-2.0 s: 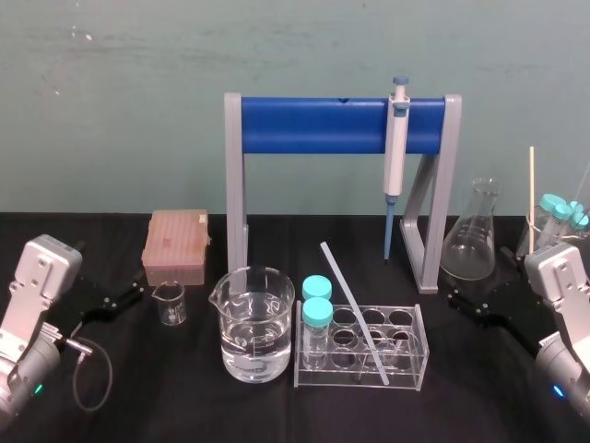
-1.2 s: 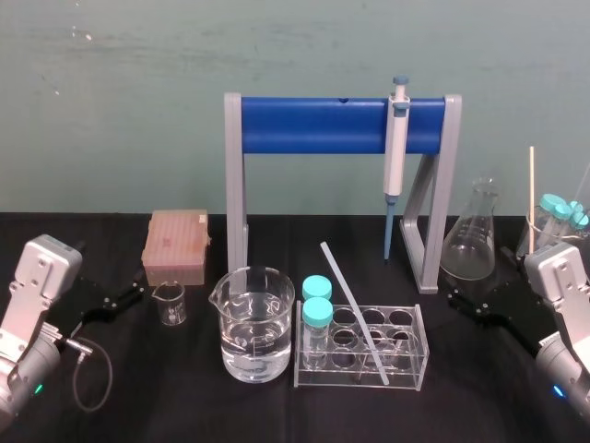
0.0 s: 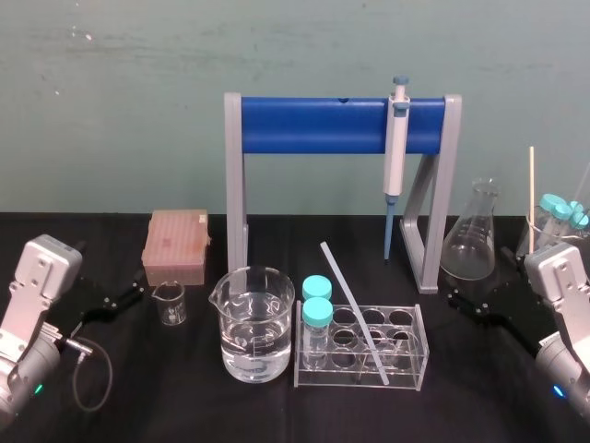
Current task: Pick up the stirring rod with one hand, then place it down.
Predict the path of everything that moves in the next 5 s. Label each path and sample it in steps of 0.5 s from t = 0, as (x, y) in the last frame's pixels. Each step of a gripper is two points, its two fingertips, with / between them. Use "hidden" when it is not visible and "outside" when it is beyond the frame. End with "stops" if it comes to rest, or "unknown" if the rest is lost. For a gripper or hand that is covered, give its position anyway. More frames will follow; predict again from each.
translucent white stirring rod: (355, 314) (355, 314) (355, 314) (355, 314) (355, 314) (355, 314) (355, 314) (359, 308) (365, 298) (372, 289) (403, 211)
robot's right gripper: (448, 276)/(498, 251) (410, 247)/(456, 228) (334, 267)/(373, 238) (314, 271)/(354, 243) (300, 271)/(340, 245) (298, 269)/(338, 242) (303, 266)/(333, 245) (314, 260)/(326, 252) (321, 253)/(325, 250) (338, 233)/(342, 230) (396, 126)/(400, 123)

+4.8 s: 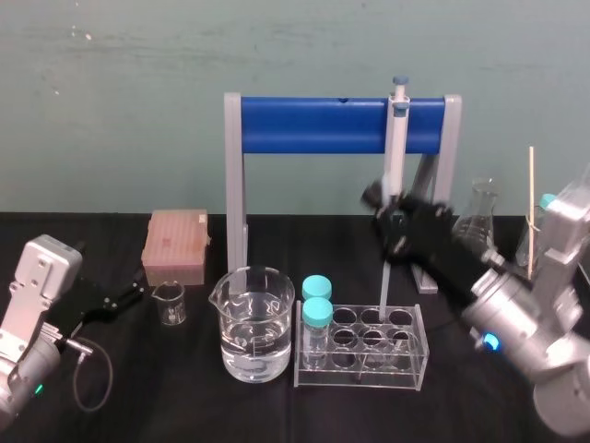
translucent white stirring rod: (385, 247) (429, 157) (426, 166) (425, 170) (422, 174) (418, 179) (415, 186) (412, 193) (399, 226) (385, 260) (374, 282)
robot's right gripper: (366, 187)/(370, 184) (419, 87)/(424, 84) (416, 97)/(421, 94) (415, 101)/(420, 99) (412, 104)/(416, 102) (405, 112)/(409, 109) (400, 119)/(405, 116) (397, 127)/(402, 124) (383, 187)/(386, 184) (367, 208)/(371, 205) (353, 223)/(356, 219)

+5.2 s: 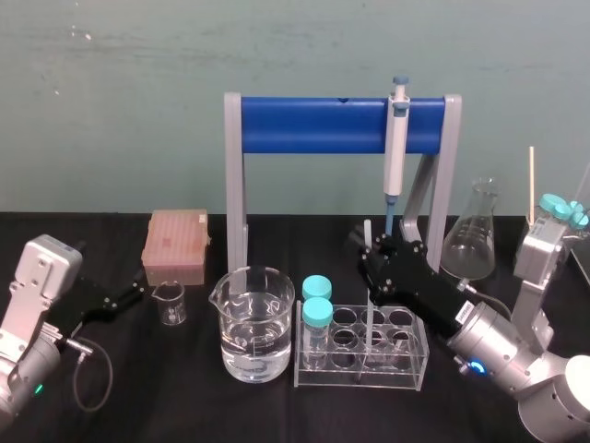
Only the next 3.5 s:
translucent white stirring rod: (370, 290) (368, 304) (371, 305) (367, 306) (363, 308) stops
robot's right gripper: (348, 233)/(351, 230) (344, 250)/(348, 247) (347, 250)/(350, 248) (339, 253)/(352, 242) (335, 254)/(365, 230) (442, 236)/(493, 228) (455, 251)/(507, 245) (455, 251)/(507, 245)

